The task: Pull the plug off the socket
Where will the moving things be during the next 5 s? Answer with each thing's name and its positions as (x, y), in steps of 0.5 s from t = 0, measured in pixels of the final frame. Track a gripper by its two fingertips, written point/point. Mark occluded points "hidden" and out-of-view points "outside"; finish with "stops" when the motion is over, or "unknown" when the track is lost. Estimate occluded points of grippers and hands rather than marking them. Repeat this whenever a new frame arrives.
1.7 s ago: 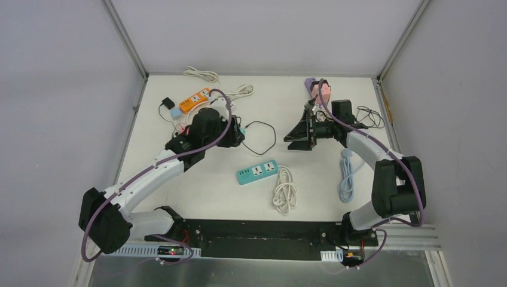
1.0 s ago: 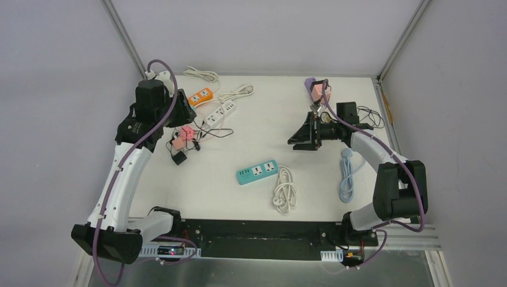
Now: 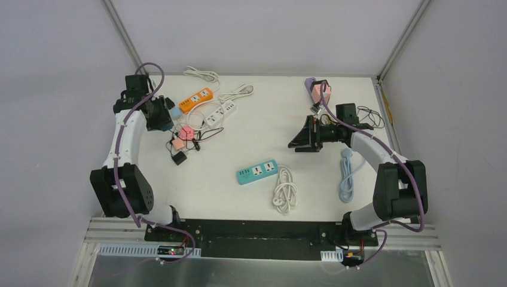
teal plug adapter: (167, 125) (167, 133) (167, 140) hidden hidden hidden hidden (170, 143) stops
robot's left gripper: (164, 125)/(172, 122) (164, 135)/(171, 132) (168, 140)/(175, 137) (161, 132)/(173, 126) (164, 129)/(181, 120) (187, 135)/(202, 127) (224, 149)/(244, 155) (246, 152)/(264, 168) (251, 157)/(266, 174) (254, 164)/(266, 178) (251, 166)/(260, 174)
robot's right gripper: (289, 145)/(295, 150) (289, 146)/(295, 150) (289, 146)/(295, 150) (289, 147)/(296, 151) (290, 151)/(297, 153) (291, 153)/(298, 153) stops

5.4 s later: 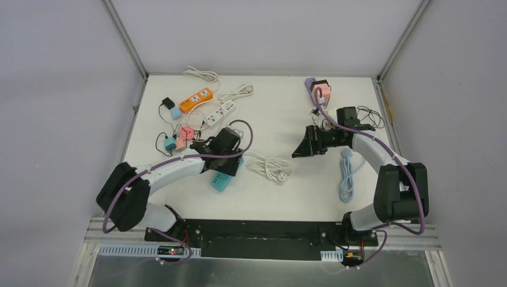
teal plug adapter: (170, 143) (167, 145) (163, 146) hidden hidden hidden (151, 143) (151, 143) (151, 143) hidden hidden
teal power strip: (227, 173) (201, 175) (183, 173) (174, 172) stops
robot's left gripper: (225, 166)/(235, 171) (194, 171)/(205, 169) (176, 174)/(186, 168) (164, 172)/(176, 163) (165, 166)/(184, 151) (181, 133)/(196, 115) (201, 74)/(211, 49) (222, 74)/(236, 49) (227, 76)/(245, 54) (207, 119)/(232, 116) (215, 117)/(240, 119)
robot's right gripper: (292, 155)/(301, 154) (292, 156)/(301, 154) (292, 156)/(301, 154) (294, 157)/(303, 154) (307, 145)/(318, 138) (318, 142)/(330, 136) (319, 142)/(331, 139) (317, 139)/(328, 138) (317, 138)/(329, 136) (338, 126)/(354, 125) (346, 128)/(362, 128)

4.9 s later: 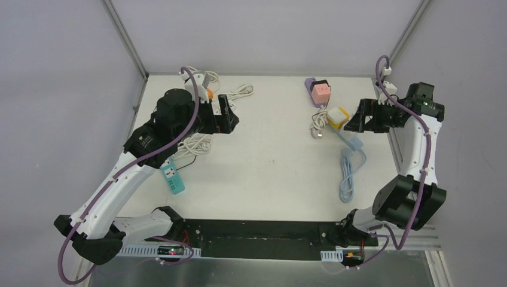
light blue power strip: (346, 134) (346, 134) (346, 134) (346, 134) (346, 134) (346, 134) (346, 134) (346, 134) (345, 135) (337, 141) (306, 158)
yellow cube adapter: (338, 118) (338, 118) (338, 118) (338, 118) (338, 118) (338, 118) (338, 118) (338, 118) (337, 120) (327, 128) (293, 150)
robot's left gripper: (215, 116)/(239, 118) (219, 123)/(242, 125) (226, 125)/(249, 128) (229, 127)/(252, 131) (225, 130)/(247, 134) (225, 130)/(247, 134) (224, 130)/(246, 133) (224, 130)/(246, 134) (223, 129)/(246, 133) (224, 133)/(246, 136) (227, 146)/(245, 153)
robot's right gripper: (345, 128)/(362, 128) (350, 125)/(368, 125) (350, 131)/(367, 127) (349, 138)/(365, 133) (348, 137)/(365, 130) (344, 140)/(359, 132) (342, 143)/(356, 134) (340, 144)/(353, 135) (342, 142)/(351, 135) (337, 151)/(344, 143) (298, 174)/(299, 162)

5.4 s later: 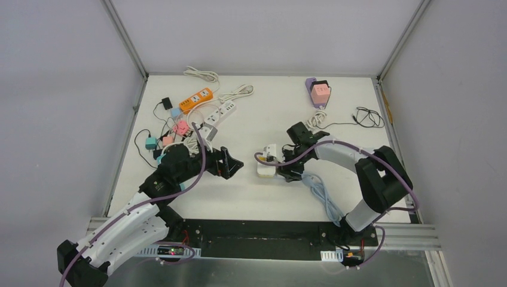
robot's left gripper: (228, 153)/(243, 162) (238, 150)/(252, 164) (270, 158)/(276, 183) (265, 160)/(265, 183) (268, 157)/(269, 175) (262, 153)/(264, 163) (265, 153)/(266, 159) (271, 153)/(272, 157) stops
robot's right gripper: (287, 181)/(286, 168) (298, 178)/(298, 159) (307, 170)/(312, 157) (306, 167)/(310, 156) (305, 167)/(310, 156) (305, 167)/(310, 156) (304, 166)/(308, 156) (299, 164)/(305, 156) (294, 160)/(299, 158) stops

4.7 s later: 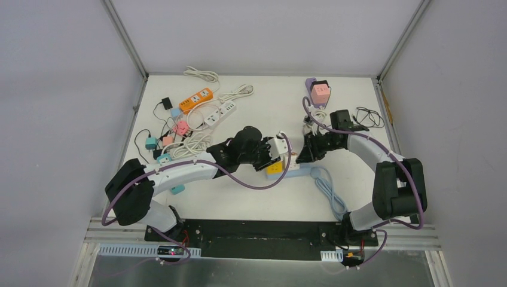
light blue power strip: (288, 172) (288, 171) (287, 167) (285, 164) (285, 164) (285, 164) (283, 165) (279, 165) (275, 166) stops
yellow cube adapter: (274, 166) (274, 164) (273, 158) (273, 151) (273, 151) (273, 151) (269, 152) (264, 156) (262, 161) stops
white cube adapter: (292, 162) (291, 160) (291, 155) (291, 152) (291, 152) (290, 152) (286, 152) (281, 152) (277, 152) stops
robot's left gripper: (274, 156)/(276, 162) (271, 151)/(273, 158) (270, 149)/(273, 154) (261, 140)/(270, 151) (241, 136)/(260, 146) (238, 144)/(256, 151) (239, 146)/(256, 152) (232, 141)/(248, 151) (240, 150)/(255, 161) (254, 146)/(266, 161) (253, 146)/(260, 154)
robot's right gripper: (296, 161)/(299, 160) (297, 164)/(300, 162) (299, 170)/(302, 167) (301, 179)/(303, 175) (303, 173)/(305, 157) (299, 175)/(299, 161) (296, 169)/(296, 163) (297, 163)/(295, 157) (285, 158)/(283, 153) stops

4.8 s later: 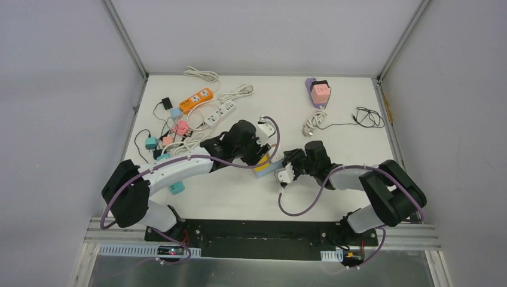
light blue power strip: (275, 166) (276, 170) (278, 172) (280, 175) (283, 175) stops
yellow cube adapter: (261, 163) (261, 166) (263, 169) (265, 172) (268, 175) (269, 176) (271, 179) (273, 182) stops
white cube adapter: (276, 154) (276, 156) (278, 159) (279, 162) (282, 164) (283, 166) (285, 168) stops
robot's left gripper: (252, 146)/(261, 157) (254, 146)/(263, 152) (259, 152)/(266, 157) (263, 158)/(265, 159) (266, 161)/(268, 163) (268, 163)/(270, 165) (270, 166)/(272, 168) (275, 171)/(276, 174) stops
robot's right gripper: (284, 158)/(283, 153) (286, 161)/(284, 157) (287, 164)/(286, 159) (289, 167)/(285, 152) (296, 172)/(294, 152) (305, 169)/(314, 146) (296, 147)/(297, 146) (286, 161)/(286, 161) (286, 166)/(286, 166) (286, 172)/(286, 172) (286, 172)/(286, 172)

